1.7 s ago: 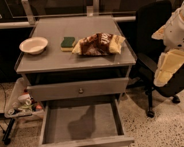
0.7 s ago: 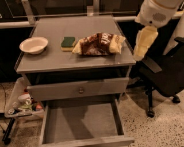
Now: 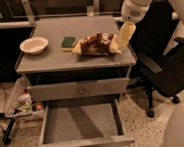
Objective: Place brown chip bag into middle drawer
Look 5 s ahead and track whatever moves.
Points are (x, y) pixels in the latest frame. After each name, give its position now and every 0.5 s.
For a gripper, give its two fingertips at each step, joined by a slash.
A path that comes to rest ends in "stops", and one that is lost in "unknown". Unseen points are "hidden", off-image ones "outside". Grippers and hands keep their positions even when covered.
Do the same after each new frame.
brown chip bag: (99, 44) (99, 44) (99, 44) (99, 44) (99, 44) (99, 44) (99, 44) (99, 44) (99, 44) (99, 41) (102, 39)
robot gripper with yellow fingers: (121, 50)/(121, 20) (116, 48)/(117, 20) (110, 46)/(112, 20) (103, 45)/(105, 21) (100, 48)/(102, 25) (98, 51)/(101, 29) (96, 52)/(99, 32) (96, 50)/(98, 38) (96, 49)/(98, 42) (97, 45)/(98, 39) (101, 42)/(103, 36)

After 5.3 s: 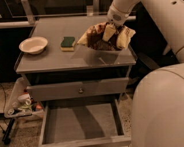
brown chip bag: (106, 37) (107, 39) (110, 45) (112, 54) (113, 62) (113, 70) (114, 80) (114, 92) (110, 103) (105, 110) (101, 112)
robot gripper with yellow fingers: (105, 40)/(107, 34) (105, 42)/(107, 36) (107, 49)/(109, 42) (109, 57)/(111, 50) (110, 65)/(112, 58) (110, 73)/(112, 66) (111, 83)/(113, 75) (111, 94)/(113, 86) (107, 104)/(109, 97) (102, 111)/(103, 104) (99, 113)/(101, 106)

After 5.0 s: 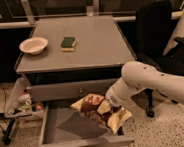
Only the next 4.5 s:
brown chip bag: (101, 112) (96, 113) (91, 115) (88, 116) (85, 118) (83, 119) (81, 118) (81, 118) (81, 118) (83, 123)
robot gripper with yellow fingers: (99, 113)/(101, 106) (94, 114)/(95, 108) (89, 115)/(90, 110) (86, 117)/(87, 112) (84, 118)/(85, 113) (82, 119)/(82, 114) (80, 119)/(81, 114) (80, 119)/(81, 114) (80, 119)/(81, 114) (76, 123)/(80, 110)

